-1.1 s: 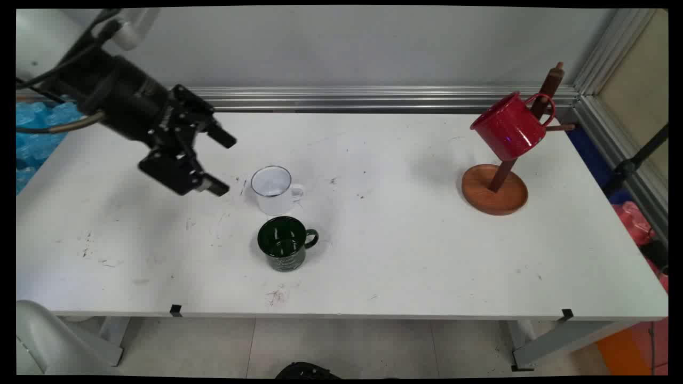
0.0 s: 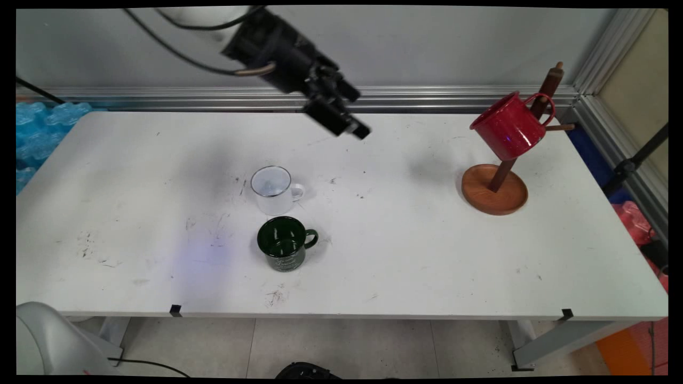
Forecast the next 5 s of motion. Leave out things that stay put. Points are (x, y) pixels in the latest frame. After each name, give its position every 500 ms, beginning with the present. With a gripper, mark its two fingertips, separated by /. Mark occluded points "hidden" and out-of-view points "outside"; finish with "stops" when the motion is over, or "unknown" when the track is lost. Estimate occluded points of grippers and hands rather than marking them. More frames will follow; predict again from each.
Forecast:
red mug: (511, 126) (511, 126) (511, 126) (511, 126) (511, 126) (511, 126) (511, 126) (520, 121) (526, 120) (530, 117) (522, 112)
black two-finger gripper: (366, 134)/(356, 97) (404, 126)/(397, 91) (443, 118)/(437, 85) (474, 117)/(470, 86) (489, 130)/(488, 101) (504, 140)/(504, 111) (514, 142)/(510, 124) (522, 140)/(519, 130) (527, 140)/(523, 131) (529, 137)/(526, 128) (523, 134)/(519, 125)

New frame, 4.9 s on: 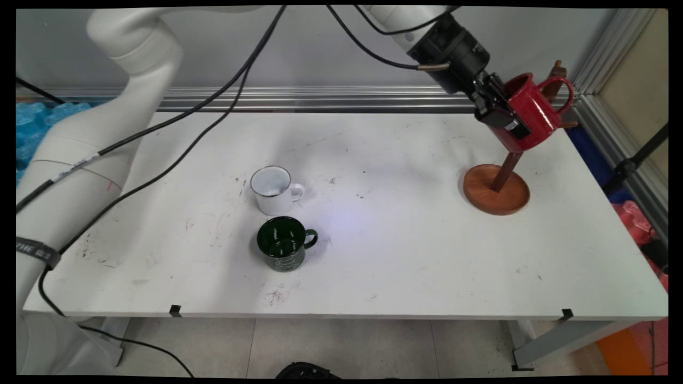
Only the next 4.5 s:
red mug: (525, 112) (505, 112) (477, 121) (440, 122) (401, 116) (370, 111) (347, 112) (332, 124) (325, 139) (319, 153)
black two-finger gripper: (525, 134)/(522, 125) (506, 135)/(503, 125) (480, 146)/(477, 135) (443, 149)/(441, 139) (404, 143)/(403, 132) (372, 137)/(371, 126) (350, 137)/(349, 127) (331, 147)/(331, 138) (321, 162)/(321, 153) (315, 173)/(315, 165)

